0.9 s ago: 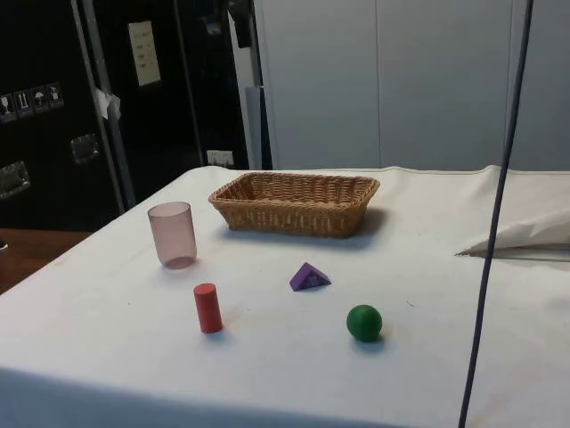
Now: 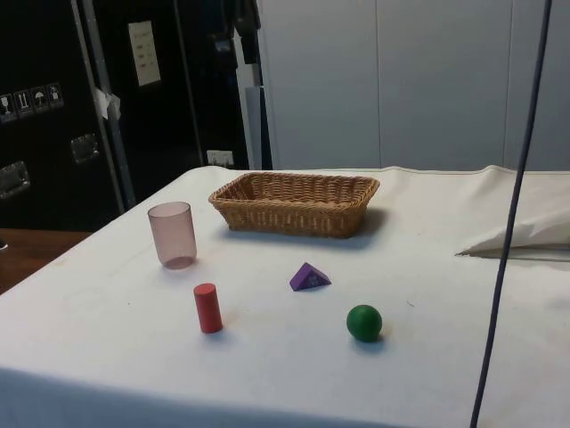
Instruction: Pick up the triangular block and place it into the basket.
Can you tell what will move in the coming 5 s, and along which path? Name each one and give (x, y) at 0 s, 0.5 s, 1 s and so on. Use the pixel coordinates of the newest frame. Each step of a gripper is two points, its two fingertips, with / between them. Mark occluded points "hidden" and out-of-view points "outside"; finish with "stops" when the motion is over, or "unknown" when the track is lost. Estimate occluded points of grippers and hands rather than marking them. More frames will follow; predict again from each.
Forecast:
purple triangular block: (309, 278) (309, 278) (309, 278) (309, 278) (309, 278) (309, 278) (309, 278) (309, 278) (306, 268) (303, 255) (299, 242)
robot gripper: (251, 62)/(229, 68) (274, 93)/(256, 102) (291, 126)/(277, 139) (304, 158)/(295, 176) (301, 178)/(298, 198) (306, 203)/(306, 227) (310, 234)/(313, 259) (310, 257)/(314, 278) (307, 254)/(310, 271) (304, 245)/(307, 259) (300, 235)/(303, 247)

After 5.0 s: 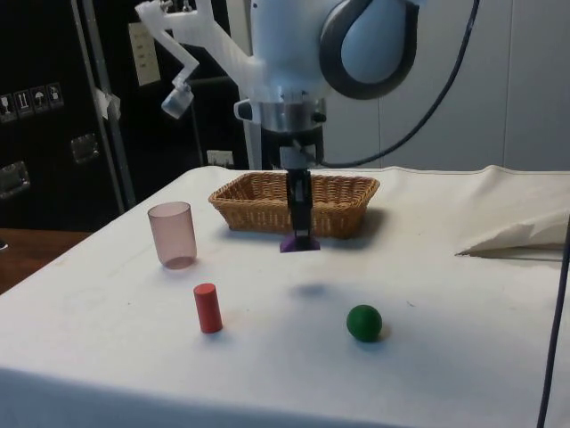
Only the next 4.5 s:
purple triangular block: (299, 242) (287, 218) (274, 195) (266, 174) (272, 168) (279, 166) (287, 182) (296, 199) stops
robot gripper: (300, 235)/(303, 247) (287, 212)/(290, 223) (275, 190)/(277, 199) (266, 170)/(269, 178) (272, 165)/(275, 172) (279, 165)/(282, 171) (288, 180)/(290, 187) (297, 196)/(298, 202) (294, 188)/(294, 197) (293, 184)/(291, 193)

